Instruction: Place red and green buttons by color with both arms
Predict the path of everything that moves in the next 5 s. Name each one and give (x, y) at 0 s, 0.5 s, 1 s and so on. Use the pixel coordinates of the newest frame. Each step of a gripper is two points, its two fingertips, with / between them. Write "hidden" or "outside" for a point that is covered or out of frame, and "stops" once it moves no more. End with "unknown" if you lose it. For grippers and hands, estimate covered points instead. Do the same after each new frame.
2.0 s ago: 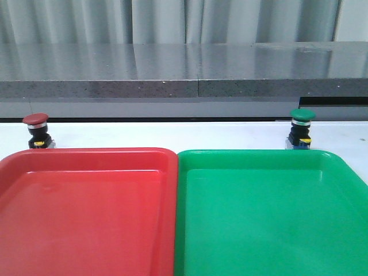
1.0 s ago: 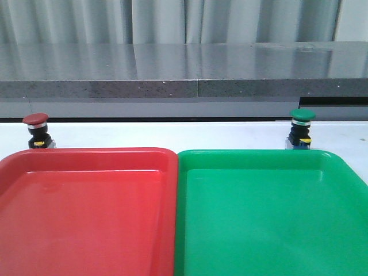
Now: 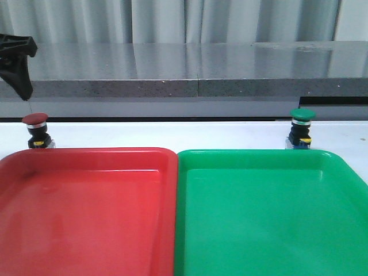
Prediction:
red push button: (39, 133) (38, 133) (37, 133) (41, 120) (49, 98) (43, 142) (44, 180) (46, 188) (48, 190) (50, 193) (51, 193)
robot's left gripper: (19, 124)/(53, 118) (48, 140)/(78, 135) (53, 149)/(79, 144) (59, 148)/(77, 144) (69, 106)/(87, 101) (69, 143)/(91, 139) (73, 192)/(95, 188) (68, 202)/(102, 197) (67, 177)/(107, 168) (49, 62)/(51, 61) outside

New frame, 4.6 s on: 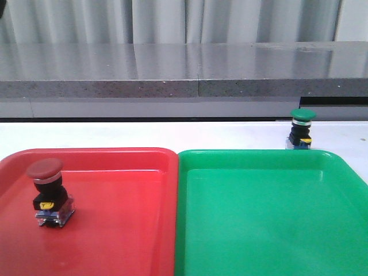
robot's left gripper: (38, 46)/(39, 46) outside outside outside outside stops
robot's right gripper: outside outside outside outside outside outside outside outside outside (336, 60)/outside (281, 102)/(320, 106)

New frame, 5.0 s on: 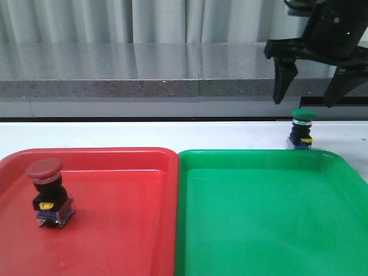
green push button: (300, 131) (301, 131) (301, 111) (276, 126) (264, 162) (260, 186) stops
robot's right gripper: (281, 102)/(320, 106) (285, 128)/(314, 130) (288, 116)/(309, 118) (264, 101)/(290, 102) (241, 173)/(270, 174) (230, 173)/(278, 174) (291, 90)/(340, 92) outside outside outside outside

